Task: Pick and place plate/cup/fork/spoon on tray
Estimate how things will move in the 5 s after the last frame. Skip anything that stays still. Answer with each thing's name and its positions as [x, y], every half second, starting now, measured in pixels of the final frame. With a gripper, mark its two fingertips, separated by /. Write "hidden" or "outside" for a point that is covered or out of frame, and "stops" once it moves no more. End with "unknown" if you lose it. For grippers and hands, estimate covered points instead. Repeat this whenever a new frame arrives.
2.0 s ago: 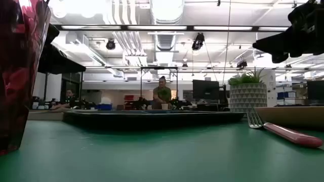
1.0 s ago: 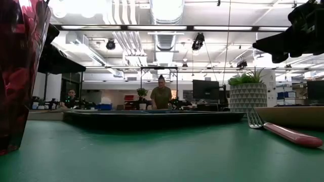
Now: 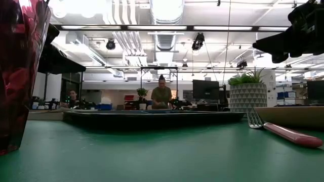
left gripper: [86, 68]/[84, 71] [86, 68]/[84, 71] [86, 68]/[84, 71] [86, 68]/[84, 71] [86, 68]/[84, 71] [87, 56]/[86, 59] [90, 41]/[89, 45] [103, 21]/[102, 26] [126, 11]/[124, 17] outside outside
right gripper: [253, 46]/[256, 41] [253, 46]/[256, 41] [253, 46]/[256, 41] [253, 46]/[256, 41] [253, 46]/[256, 41] [252, 44]/[256, 39] [252, 42]/[256, 37] [253, 40]/[256, 34] [252, 32]/[255, 28] [257, 11]/[261, 6] [259, 6]/[263, 1]

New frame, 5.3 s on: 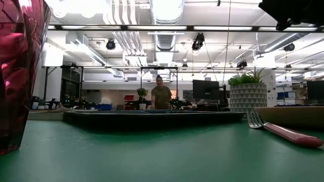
red faceted plastic cup: [14, 71] [14, 71] [14, 71] [14, 70] [31, 68] [77, 69] [123, 69] [114, 82] [104, 95] stops
left gripper: outside outside outside outside outside outside [108, 53]/[112, 51] [100, 65]/[104, 64] [93, 78]/[96, 77] [93, 76]/[98, 75] [94, 73]/[100, 72]

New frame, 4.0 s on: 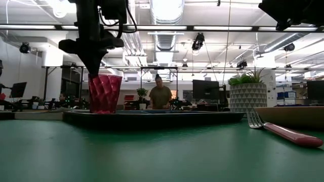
left gripper: [93, 78]/[96, 77] [93, 76]/[98, 75] [94, 73]/[100, 72] [95, 70]/[101, 70] [82, 50]/[89, 47] [16, 52]/[22, 49] outside outside outside outside outside

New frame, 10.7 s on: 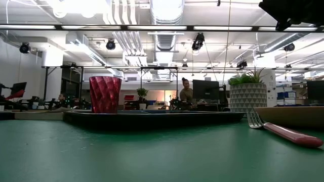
silver metal utensil: hidden hidden hidden hidden hidden hidden hidden hidden [8, 63] [22, 44] [92, 37]
left gripper: outside outside outside outside outside outside outside outside outside [60, 23]/[66, 18] [112, 15]/[118, 11]

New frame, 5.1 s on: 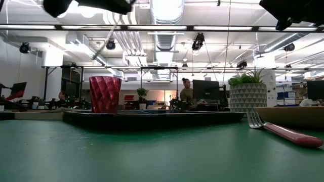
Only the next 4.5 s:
silver metal utensil: [108, 36] [138, 36] [147, 39] [153, 41] [165, 51] [168, 55] [168, 55] [169, 54] [169, 55] [169, 58]
left gripper: [125, 14]/[131, 10] [147, 16]/[153, 13] [153, 21]/[160, 18] [157, 25]/[164, 22] [167, 40]/[173, 37] [170, 45]/[176, 42] [172, 44]/[178, 42] [172, 44]/[178, 42] [173, 45]/[180, 43] [174, 47]/[180, 45]
right gripper: [259, 4]/[263, 0] [259, 4]/[263, 0] [259, 4]/[263, 0] [259, 4]/[263, 0] [260, 3]/[263, 0] [260, 3]/[263, 0] [261, 0]/[265, 0] [248, 0]/[252, 0] [223, 5]/[227, 1] [213, 13]/[216, 8]

